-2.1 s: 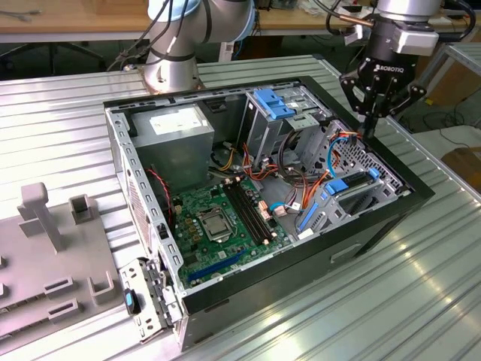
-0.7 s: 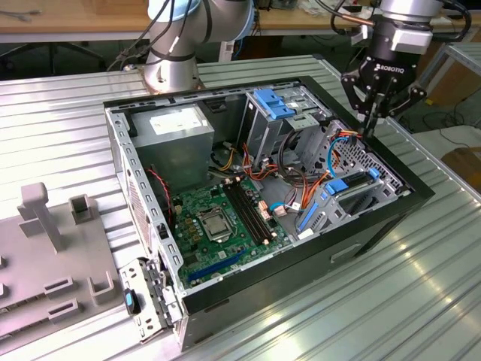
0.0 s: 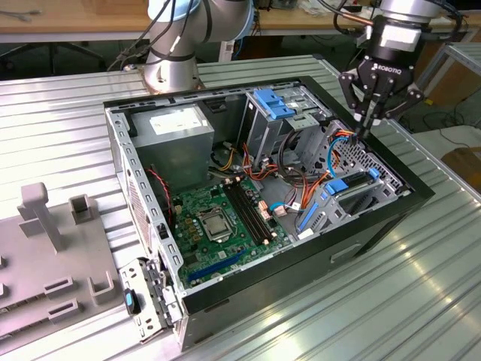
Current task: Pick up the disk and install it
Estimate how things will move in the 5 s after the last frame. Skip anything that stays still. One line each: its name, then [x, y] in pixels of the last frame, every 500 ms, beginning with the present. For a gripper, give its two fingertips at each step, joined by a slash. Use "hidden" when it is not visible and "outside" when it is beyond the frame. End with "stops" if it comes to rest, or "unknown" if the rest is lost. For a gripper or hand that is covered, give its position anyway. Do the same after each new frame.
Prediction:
black power connector with coloured wires: [360, 138] [358, 137] [357, 136] [358, 135] [362, 137] [363, 138] [362, 139] [364, 139] [367, 139] [371, 140] [372, 143]
gripper: [361, 132]/[365, 134] [359, 132]/[363, 133] [358, 130]/[362, 131] [360, 129]/[363, 131] [364, 132]/[367, 133] [365, 135]/[369, 136] [364, 135]/[367, 137] [367, 134]/[370, 136] [369, 132]/[372, 134] [372, 133]/[375, 134] [375, 137]/[379, 138]

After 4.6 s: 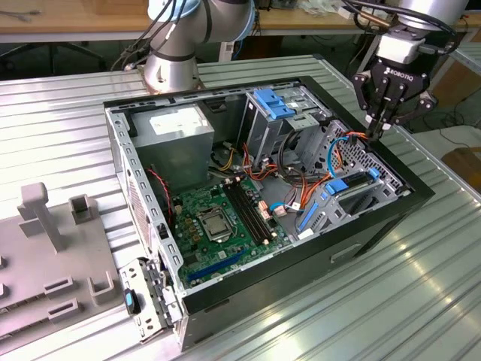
black power connector with coloured wires: [371, 141] [372, 143] [372, 145] [371, 146] [371, 147] [367, 147] [365, 149] [368, 154] [369, 157] [369, 159] [368, 161]
gripper: [372, 134]/[376, 135] [375, 137]/[379, 139] [375, 138]/[378, 139] [374, 138]/[378, 140] [374, 139]/[377, 140] [369, 142]/[372, 144] [368, 143]/[371, 145] [371, 147]/[374, 149] [373, 151]/[377, 153] [372, 153]/[375, 155] [372, 156]/[375, 158]

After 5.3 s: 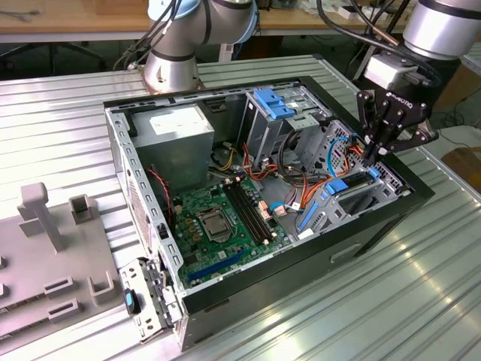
black power connector with coloured wires: [367, 162] [364, 165] [362, 167] [362, 168] [361, 170] [360, 172] stops
gripper: [371, 156]/[374, 158] [367, 158]/[370, 160] [366, 158]/[369, 161] [366, 160]/[368, 163] [365, 161]/[368, 163] [365, 165]/[368, 167] stops

